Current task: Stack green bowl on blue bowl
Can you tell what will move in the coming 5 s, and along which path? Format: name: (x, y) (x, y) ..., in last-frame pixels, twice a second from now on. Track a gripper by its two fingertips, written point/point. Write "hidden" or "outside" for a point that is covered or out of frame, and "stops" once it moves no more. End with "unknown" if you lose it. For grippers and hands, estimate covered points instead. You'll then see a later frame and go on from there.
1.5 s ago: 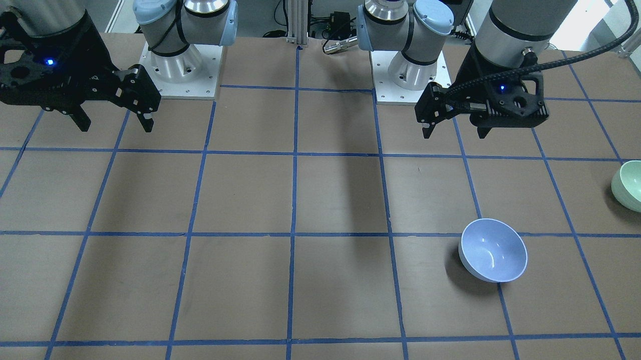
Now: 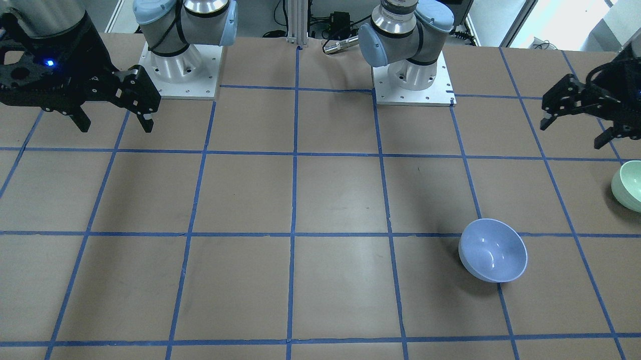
green bowl: (640, 186) (640, 186) (640, 186) (640, 186) (640, 186) (640, 188) (640, 191) (639, 198) (633, 211) (627, 224) (600, 233)
robot's left gripper: (592, 144)/(543, 128) outside/(610, 125) outside/(640, 143) outside/(634, 153) (632, 188)/(619, 162) (625, 189)/(616, 168) (623, 183)/(621, 178) outside/(640, 175) outside (640, 203)/(638, 200) (559, 212)/(557, 209)

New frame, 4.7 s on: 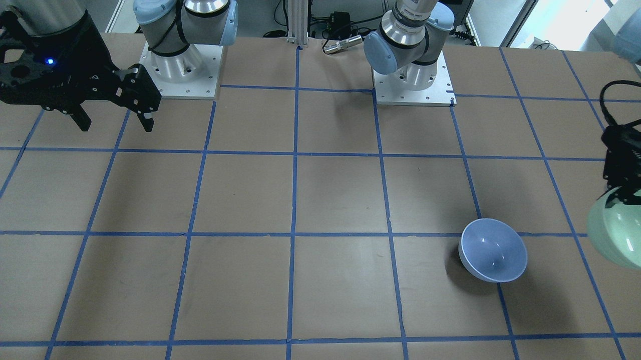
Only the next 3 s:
green bowl: (625, 229) (583, 235) (540, 241) (498, 248) stops
robot's left gripper: (604, 206)/(602, 204) (532, 219)/(531, 217) (494, 221)/(493, 218) (487, 221)/(485, 218) (504, 235)/(491, 208) (539, 206)/(513, 168) (514, 170)/(471, 139)

